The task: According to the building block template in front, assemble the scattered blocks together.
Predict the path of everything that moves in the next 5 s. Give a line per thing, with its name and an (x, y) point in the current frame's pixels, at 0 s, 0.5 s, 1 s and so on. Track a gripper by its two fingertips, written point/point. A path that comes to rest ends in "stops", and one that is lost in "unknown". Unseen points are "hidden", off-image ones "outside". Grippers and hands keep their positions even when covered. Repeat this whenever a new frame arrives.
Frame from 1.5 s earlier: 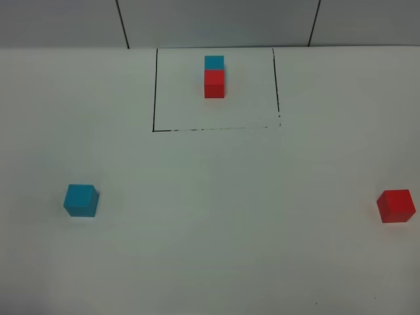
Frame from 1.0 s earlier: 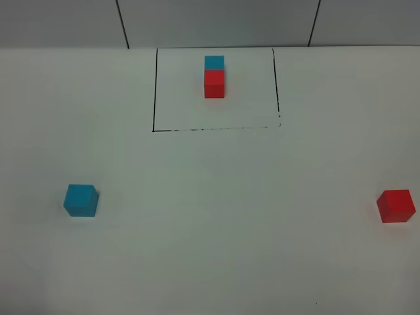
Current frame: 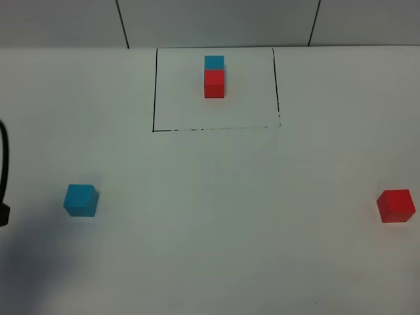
blue cube: (81, 200) (81, 200) (81, 200) (81, 200) (81, 200) (84, 198) (122, 146) (184, 116) (205, 125) (199, 148) (198, 157)
left gripper: outside outside (43, 194)/(97, 194) (48, 201)/(101, 200) (58, 202)/(105, 200) (66, 199)/(96, 199) (112, 143)/(134, 151) (178, 113)/(193, 127) (200, 121)/(214, 138) (196, 143)/(206, 160) (196, 152)/(203, 172)

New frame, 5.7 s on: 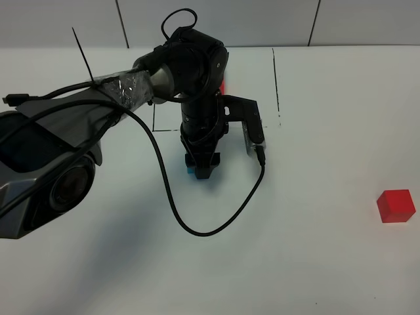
left gripper: (198, 148)/(203, 177) (132, 128)/(142, 151) (66, 108)/(80, 126) (13, 92)/(31, 105) outside outside outside outside outside outside outside

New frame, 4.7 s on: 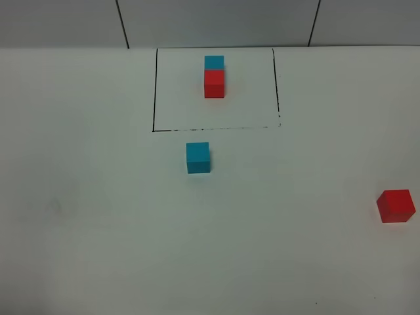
red cube: (396, 206) (396, 206) (396, 206) (396, 206) (396, 206) (396, 206) (325, 177) (265, 163) (241, 159) (226, 156) (223, 156)
right gripper: outside outside (396, 193)/(419, 192) (381, 205)/(419, 202) (374, 214)/(419, 210) (384, 217)/(411, 208) (327, 203)/(330, 177) (278, 183)/(269, 159) (252, 179)/(245, 155) (235, 177)/(230, 152) (232, 177)/(227, 152)

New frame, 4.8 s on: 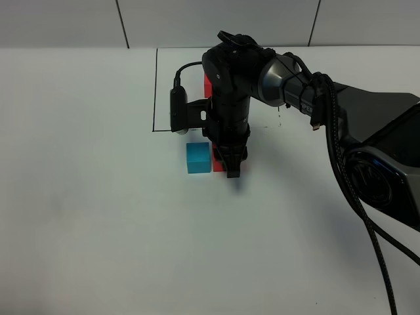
right gripper: (233, 177)/(228, 152) (232, 177)/(227, 152) (230, 177)/(226, 152) (230, 177)/(225, 152) (229, 179)/(225, 151) (227, 177)/(223, 145) (229, 157)/(229, 131) (263, 141)/(268, 125) (292, 172)/(285, 155) (266, 167)/(269, 146) (222, 174)/(223, 145)

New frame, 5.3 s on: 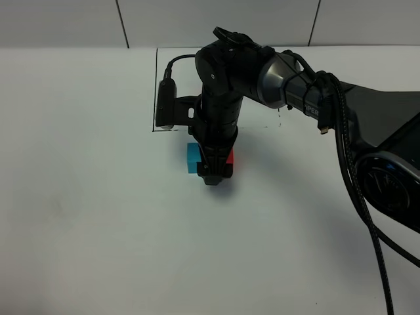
blue cube: (199, 157) (199, 157) (199, 157) (202, 154) hidden hidden hidden hidden (216, 150) stops
red cube: (222, 157) (222, 157) (222, 157) (224, 157) (220, 160) (219, 168) stops
right gripper: (212, 184)/(214, 148) (211, 183)/(212, 149) (213, 185)/(213, 150) (204, 173)/(220, 152) (205, 158)/(234, 157) (205, 167)/(232, 166) (207, 158)/(241, 156) (217, 137)/(268, 132) (257, 129)/(307, 124) (327, 136)/(358, 135) (388, 166)/(405, 173)

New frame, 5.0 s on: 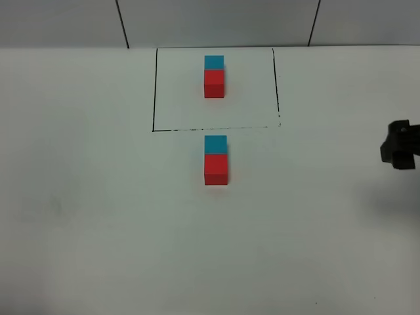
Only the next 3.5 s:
right gripper: (385, 161)/(404, 168) (416, 211)/(419, 222) outside outside outside outside outside outside

